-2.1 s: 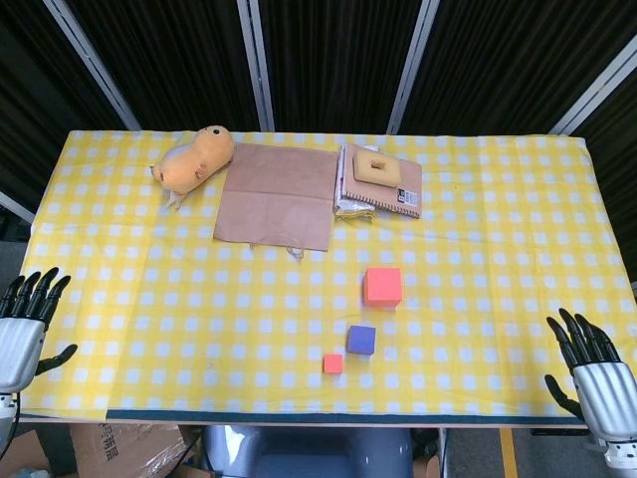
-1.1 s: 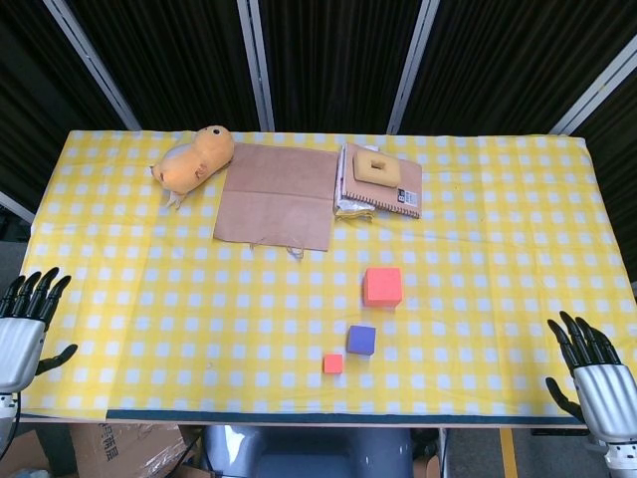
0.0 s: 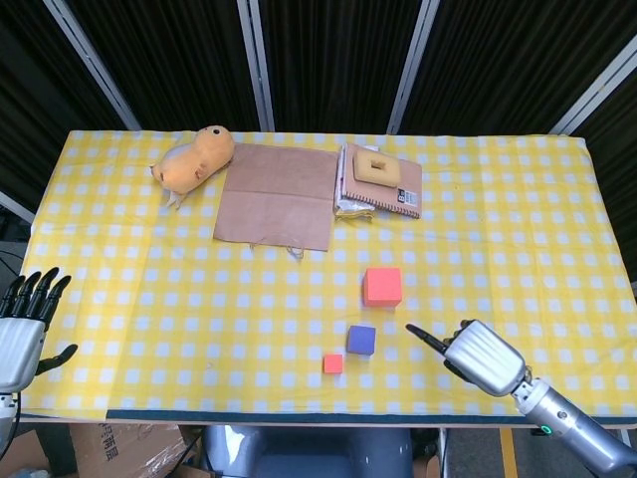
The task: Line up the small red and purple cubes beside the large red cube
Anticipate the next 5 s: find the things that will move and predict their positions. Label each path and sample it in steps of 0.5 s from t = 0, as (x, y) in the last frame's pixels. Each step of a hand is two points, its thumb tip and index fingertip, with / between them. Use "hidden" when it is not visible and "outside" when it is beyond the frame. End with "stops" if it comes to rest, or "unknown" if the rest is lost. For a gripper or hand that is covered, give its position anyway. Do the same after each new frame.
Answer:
purple cube: (361, 341) (361, 341) (361, 341) (363, 342) (368, 344) (354, 332) (332, 320) (323, 309) (325, 295) (321, 293) (320, 293)
right robot hand: (445, 362)/(407, 326) (401, 358)/(364, 335) (383, 354)/(348, 334) (378, 351)/(344, 332) (377, 351)/(351, 338) (365, 340)/(338, 326) (343, 330)/(316, 314) (333, 320)/(306, 303) (333, 308)/(306, 291) (334, 311)/(298, 279) (337, 318)/(305, 276)

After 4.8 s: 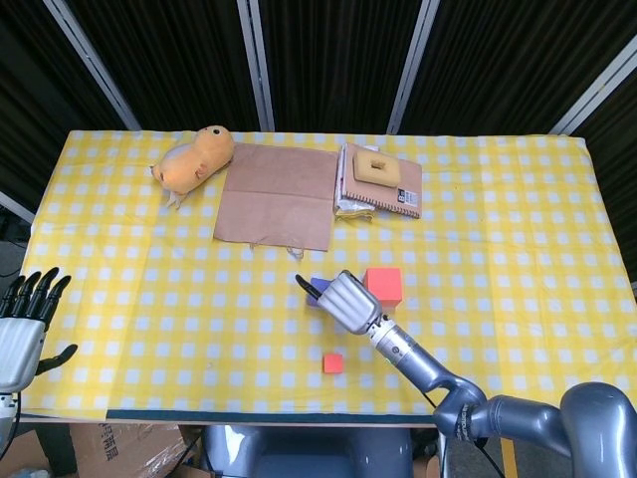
purple cube: (320, 293) (320, 293) (320, 293) (320, 293) (320, 295) (330, 289) (342, 286) (344, 289) stops
right robot hand: (335, 315)/(297, 276) (340, 323)/(317, 277) (322, 319)/(313, 277) (323, 315)/(315, 275) (322, 311)/(315, 277) (331, 302)/(326, 269) (343, 297)/(337, 266) (345, 300)/(339, 269) (346, 301)/(340, 270) (344, 303)/(335, 265) (341, 303)/(330, 261)

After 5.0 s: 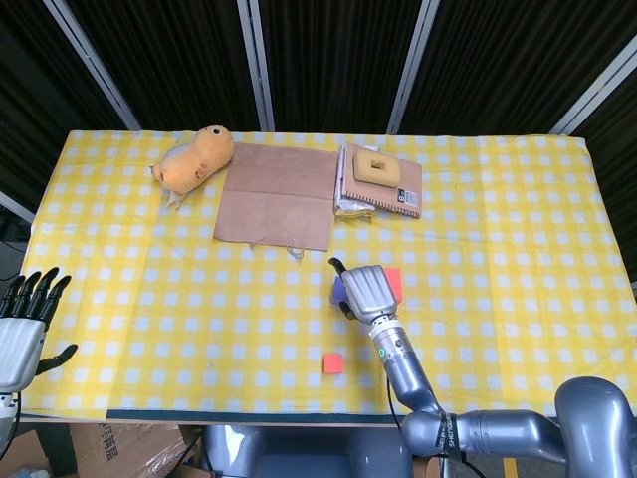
small red cube: (332, 363) (332, 363) (332, 363) (332, 363) (334, 364) (340, 367) (338, 350) (323, 322) (308, 309) (307, 300) (312, 295)
right robot hand: (341, 303)/(330, 261) (332, 324)/(304, 287) (341, 365)/(312, 346) (345, 370)/(319, 358) (343, 370)/(319, 360) (348, 373)/(324, 362) (345, 357)/(321, 343) (330, 330)/(309, 309) (316, 319)/(295, 294) (316, 310)/(294, 285) (320, 306)/(299, 281)

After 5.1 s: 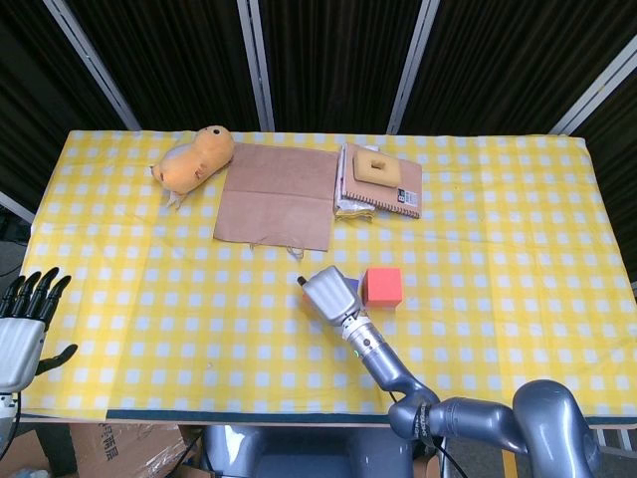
purple cube: (344, 292) (344, 292) (344, 292) (344, 292) (344, 292) (344, 292) (344, 292) (344, 292) (348, 291) (357, 289) (361, 288)
small red cube: (313, 294) (310, 293) (310, 293) (310, 293) (310, 293) (310, 293) (317, 294) (322, 292) (326, 291) (336, 289) (339, 289)
right robot hand: (320, 305)/(300, 280) (320, 309)/(293, 277) (319, 321)/(288, 291) (317, 326)/(283, 297) (320, 324)/(287, 292) (324, 324)/(295, 292) (332, 327)/(305, 296) (336, 327)/(310, 296) (340, 326)/(315, 295) (347, 324)/(323, 294) (349, 324)/(325, 294)

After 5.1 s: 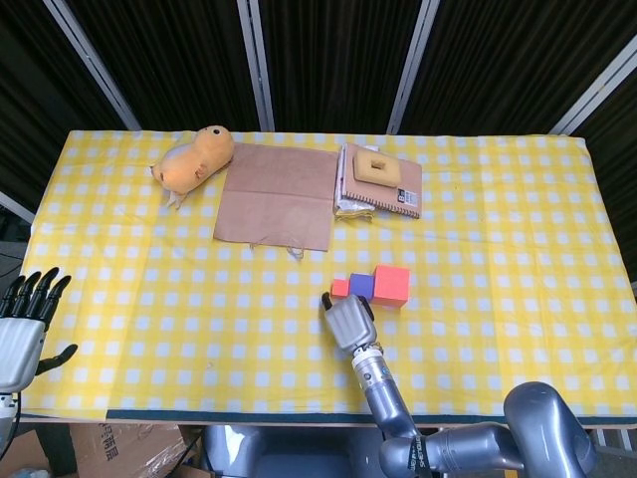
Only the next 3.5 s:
purple cube: (361, 288) (366, 287) (367, 287) (373, 287) stops
small red cube: (339, 289) (344, 287) (345, 287) (352, 288) stops
large red cube: (390, 286) (396, 285) (397, 285) (403, 286) stops
right robot hand: (348, 325)/(324, 294) (354, 321)/(332, 290) (348, 325)/(325, 294) (366, 323)/(342, 291) (368, 327)/(344, 297) (360, 328)/(334, 296) (377, 327)/(349, 289) (408, 327)/(380, 284)

